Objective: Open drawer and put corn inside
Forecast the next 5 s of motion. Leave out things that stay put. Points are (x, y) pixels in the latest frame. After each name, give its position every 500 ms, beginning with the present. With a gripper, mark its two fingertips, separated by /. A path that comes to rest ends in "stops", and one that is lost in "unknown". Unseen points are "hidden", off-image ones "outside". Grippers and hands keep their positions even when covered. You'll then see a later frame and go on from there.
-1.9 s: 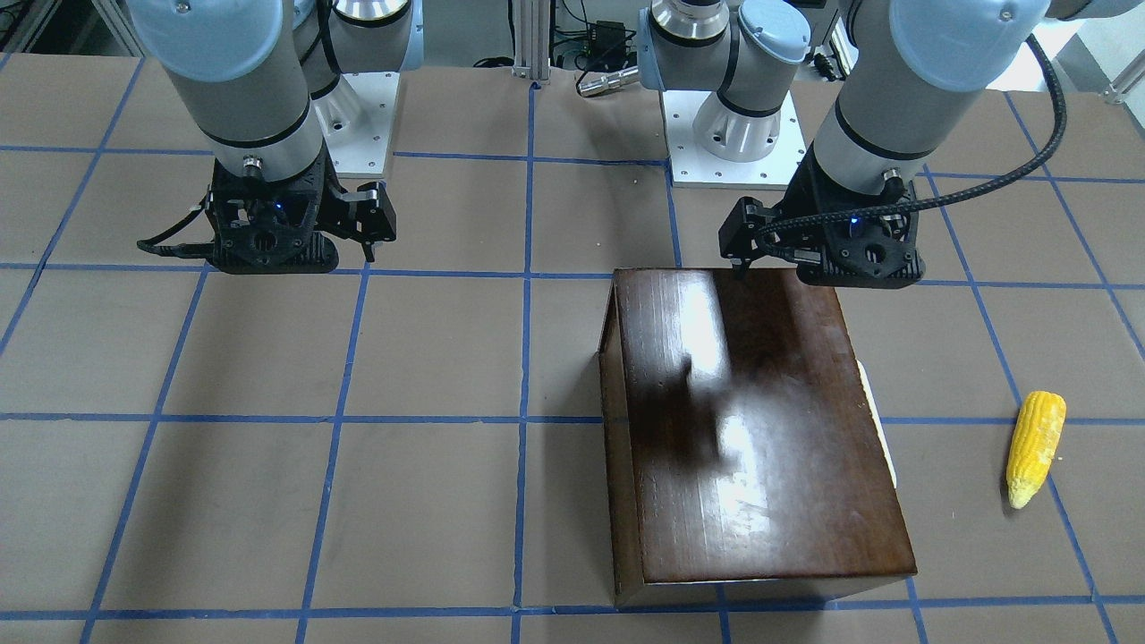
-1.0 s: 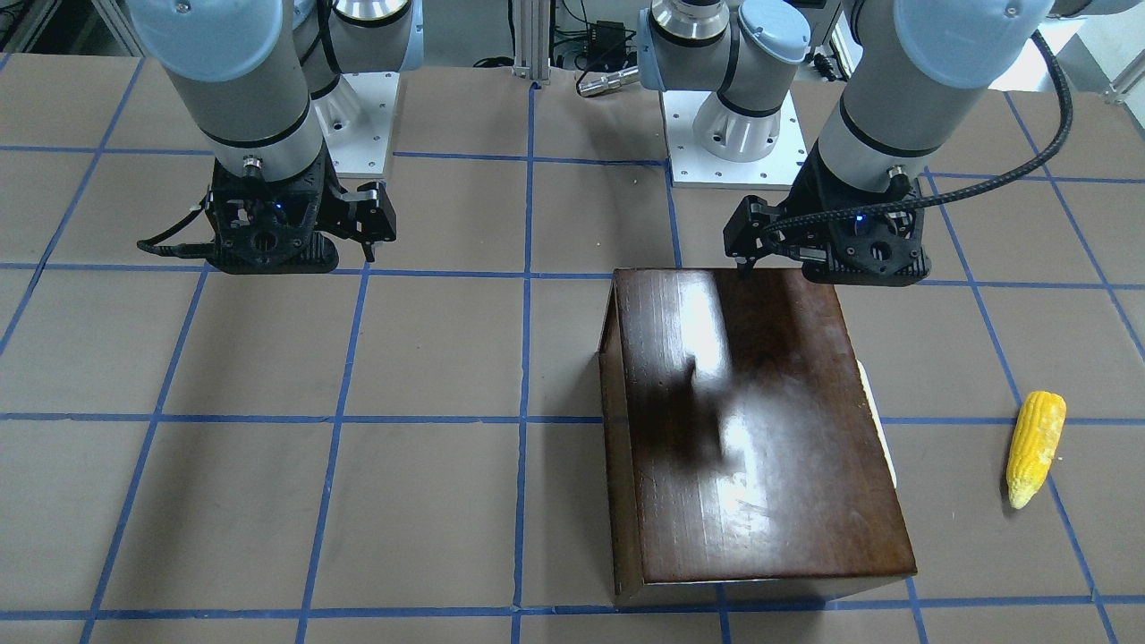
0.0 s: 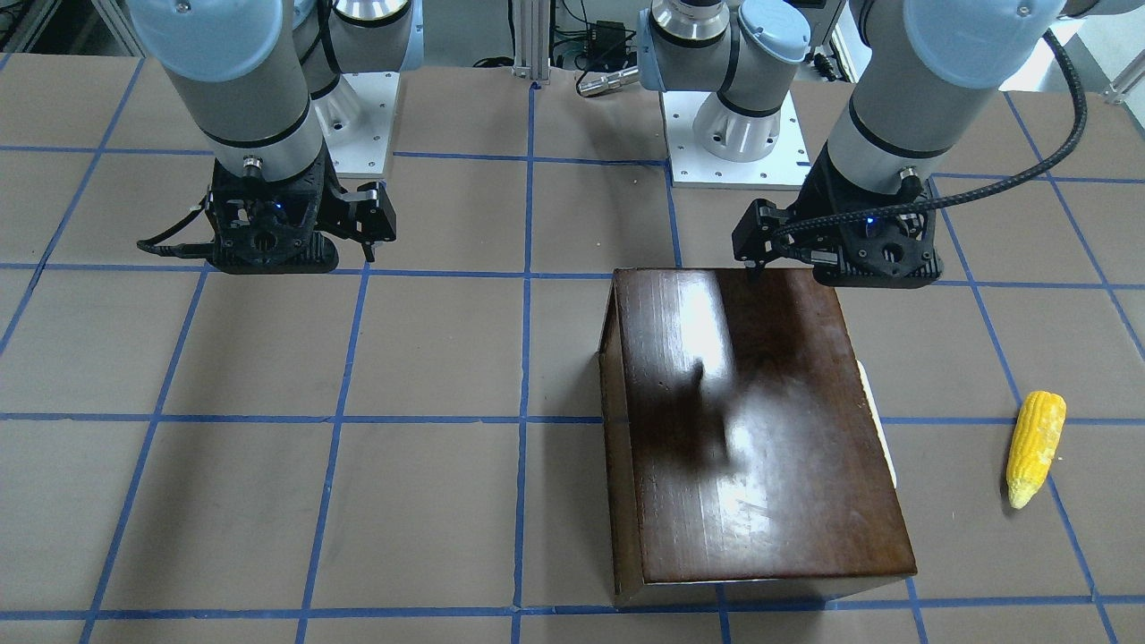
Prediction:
robot's left gripper: (835, 277)/(751, 276) (843, 275)/(758, 273) (870, 290)/(785, 292) (923, 310)/(840, 317) (1006, 340)/(930, 346) (1021, 366)/(952, 364) (995, 401)/(931, 393) (953, 419)/(897, 409) (930, 430)/(879, 418) (913, 434)/(865, 423) (897, 432)/(851, 420)

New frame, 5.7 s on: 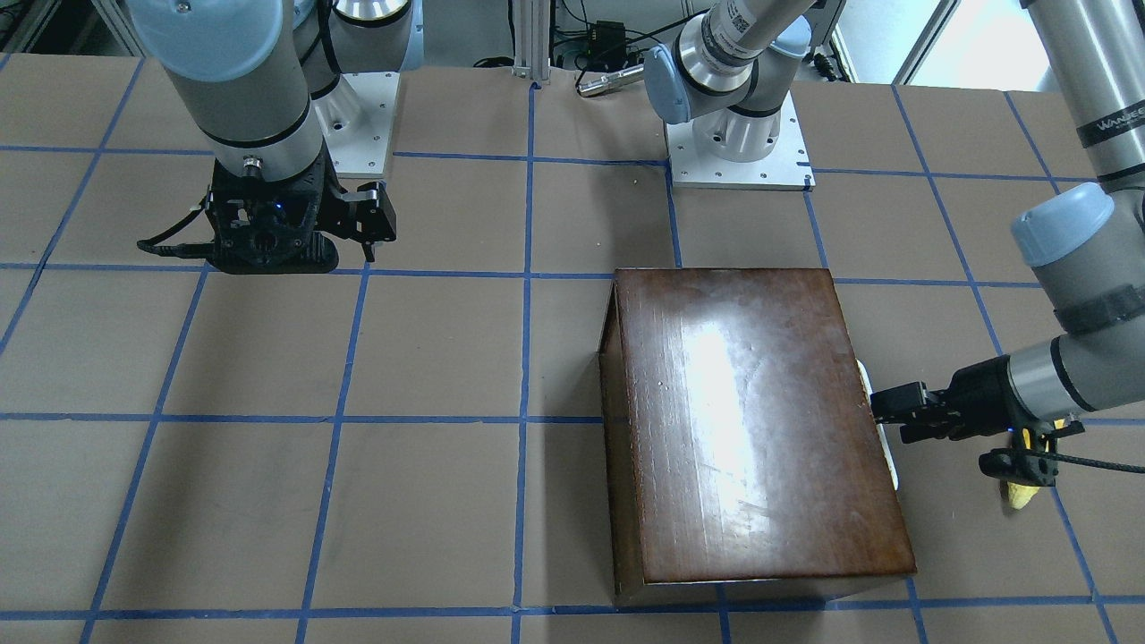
wooden drawer with white handle: (830, 426) (842, 426) (855, 426) (869, 426) (885, 426) (898, 427) (910, 428) (917, 428) (924, 428) (932, 428) (936, 428)
robot's left gripper: (896, 435)/(851, 422) (905, 436)/(859, 424) (925, 435)/(880, 423) (940, 437)/(895, 424) (960, 433)/(916, 420) (980, 436)/(931, 423) (1002, 441)/(950, 427) (1007, 443)/(954, 427) (1016, 441)/(961, 426) (1030, 439)/(975, 424) (1065, 434)/(1006, 419)

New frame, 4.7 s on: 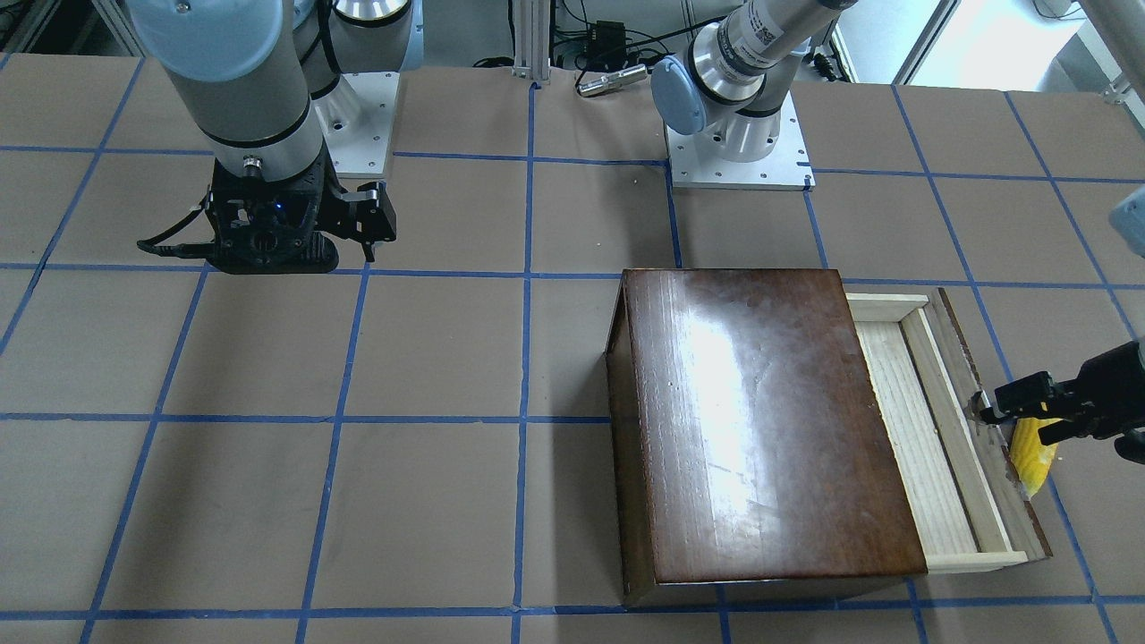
yellow corn cob: (1034, 447) (1034, 447) (1034, 447) (1034, 447) (1034, 447) (1034, 447) (1045, 453) (1061, 459) (1080, 453) (1099, 446) (1063, 440)
robot's left gripper: (1037, 438)/(981, 422) (1090, 428)/(1028, 413) (1131, 429)/(1060, 400) (1104, 437)/(1038, 397) (1084, 441)/(1025, 399) (1074, 444)/(1018, 402) (1050, 439)/(1024, 420) (1073, 439)/(1059, 429) (1120, 435)/(1102, 427) (1118, 415)/(1102, 410) (1059, 398)/(1043, 396)

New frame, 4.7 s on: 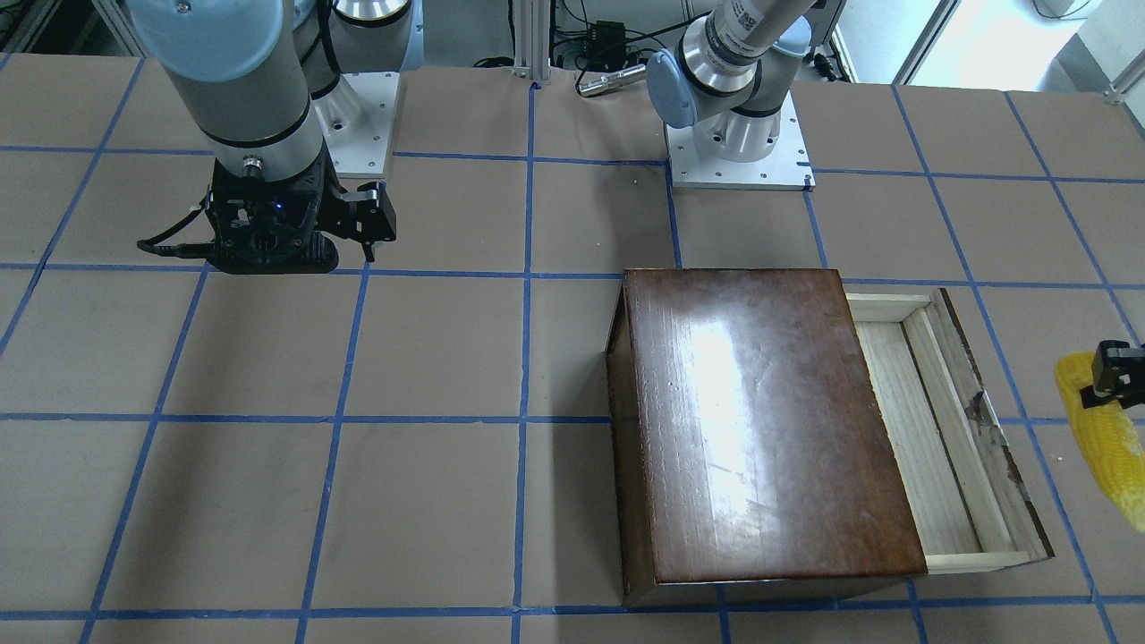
yellow corn cob: (1107, 444) (1030, 437) (981, 436) (936, 435) (928, 446) (924, 451) stops
robot's left gripper: (1100, 406)/(1084, 402) (1021, 398)/(1006, 397) (960, 404)/(946, 403) (933, 402)/(920, 399) (926, 409)/(913, 406) (924, 425)/(901, 420) (965, 422)/(897, 407) (997, 389)/(921, 378) (958, 357)/(873, 352) (882, 324)/(795, 315) (844, 294)/(761, 288)

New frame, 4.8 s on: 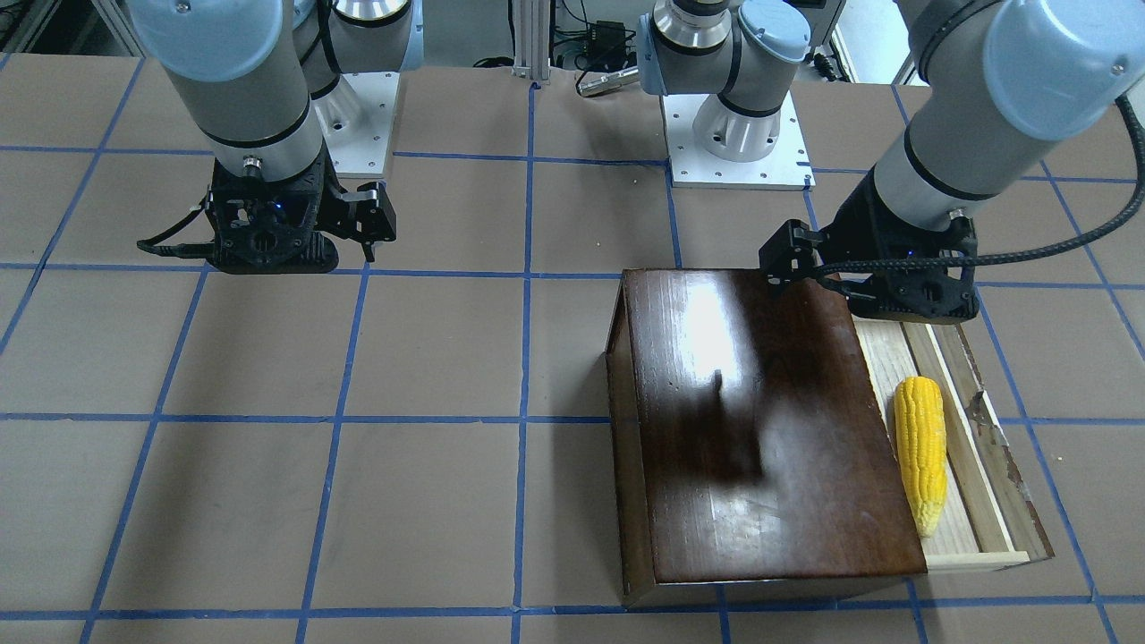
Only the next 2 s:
robot's left gripper: (856, 301)/(773, 294) (821, 284)/(738, 279) (813, 276)/(731, 270) stops

